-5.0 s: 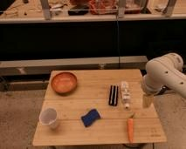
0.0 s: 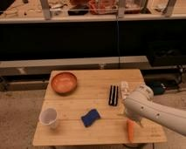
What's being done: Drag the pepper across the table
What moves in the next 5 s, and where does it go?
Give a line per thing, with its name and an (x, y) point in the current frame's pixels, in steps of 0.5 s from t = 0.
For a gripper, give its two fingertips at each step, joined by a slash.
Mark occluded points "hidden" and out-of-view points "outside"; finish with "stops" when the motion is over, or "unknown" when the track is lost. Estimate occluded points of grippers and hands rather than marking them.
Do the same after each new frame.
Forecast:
robot's right gripper: (140, 127)/(118, 117) (139, 128)/(117, 120) (138, 129)/(116, 123) (139, 130)/(117, 126) (140, 132)/(118, 129) (141, 134)/(119, 132) (142, 135)/(120, 134) (143, 137)/(122, 135) (145, 138)/(123, 135) (147, 139)/(125, 136) (147, 139)/(125, 137)

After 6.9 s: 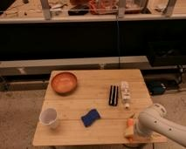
orange pepper: (130, 129) (130, 129) (130, 129) (130, 129) (130, 129) (130, 129) (129, 129) (124, 128) (119, 128) (116, 127) (115, 127)
robot's right gripper: (147, 141)/(126, 139) (147, 141)/(126, 139) (147, 139)/(125, 136) (145, 136)/(123, 134) (138, 133)/(123, 132) (133, 131)/(126, 131) (133, 130)/(124, 130) (128, 129)/(118, 129) (123, 129)/(111, 130) (122, 128)/(110, 130) (118, 128)/(107, 130)

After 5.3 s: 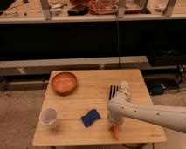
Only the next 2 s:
orange pepper: (114, 127) (109, 127) (104, 127) (101, 127) (97, 126)
blue sponge: (91, 118) (90, 118) (90, 118) (86, 118) (82, 119)
robot's right gripper: (117, 128)/(107, 130) (112, 128)/(107, 129) (105, 129)/(100, 130) (102, 129)/(96, 131) (99, 128)/(94, 130)

